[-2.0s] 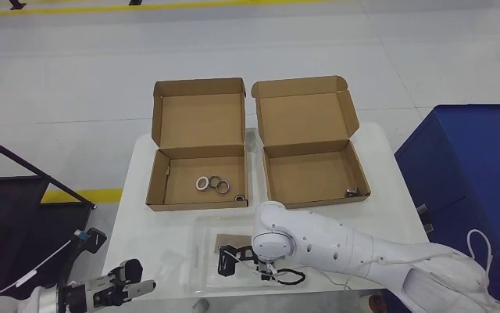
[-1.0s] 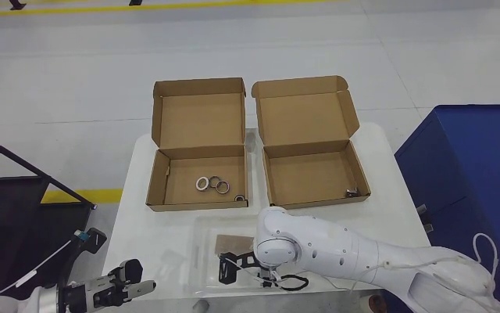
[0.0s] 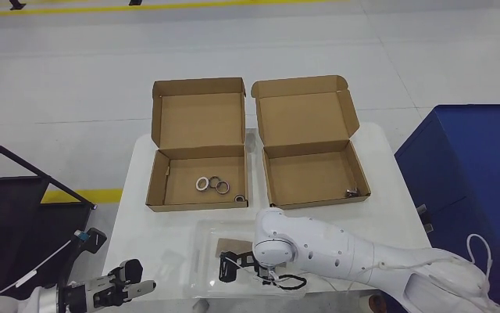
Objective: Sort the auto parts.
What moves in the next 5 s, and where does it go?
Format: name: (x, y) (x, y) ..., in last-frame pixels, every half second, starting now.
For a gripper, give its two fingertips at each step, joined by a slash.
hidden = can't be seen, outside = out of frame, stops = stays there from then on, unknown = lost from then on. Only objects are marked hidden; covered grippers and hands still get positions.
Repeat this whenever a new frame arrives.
silver metal fitting: hidden hidden hidden hidden hidden (237, 275) (244, 281) (249, 285) hidden (257, 302) (230, 269)
right gripper: (262, 271)/(263, 278) (260, 263)/(262, 270) (260, 254)/(263, 261) (257, 255)/(260, 262) (247, 262)/(250, 271) (236, 270)/(240, 279) (238, 275)/(244, 287) (245, 286)/(255, 297) (254, 305)/(271, 308) (246, 308)/(266, 311) (224, 267)/(231, 279)

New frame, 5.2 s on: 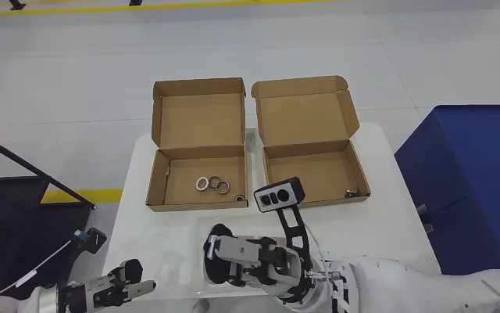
silver metal fitting: (212, 247) (220, 258) (228, 269) (237, 273) (239, 275) (219, 274) (232, 273) (232, 273) (232, 273) (233, 274) (236, 265)
right gripper: (215, 242)/(212, 256) (218, 255)/(222, 269) (221, 267)/(231, 282) (226, 269)/(236, 286) (226, 267)/(234, 286) (211, 263)/(213, 282) (223, 261)/(226, 282) (223, 261)/(226, 282) (222, 262)/(226, 283) (222, 265)/(227, 286) (225, 258)/(231, 278)

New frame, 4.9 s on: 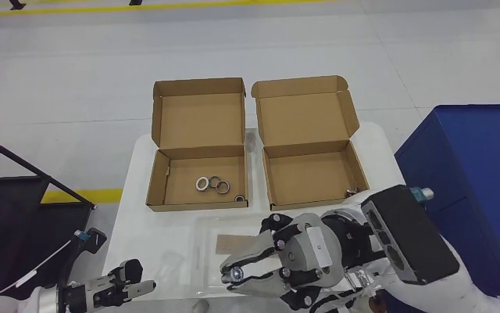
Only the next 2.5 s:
silver metal fitting: (233, 275) (247, 227) (260, 178) (269, 149) hidden hidden
right gripper: (221, 267)/(228, 288) (239, 220)/(243, 237) (258, 174)/(258, 186) (274, 150)/(273, 159) (288, 159)/(287, 168) (301, 169)/(300, 176)

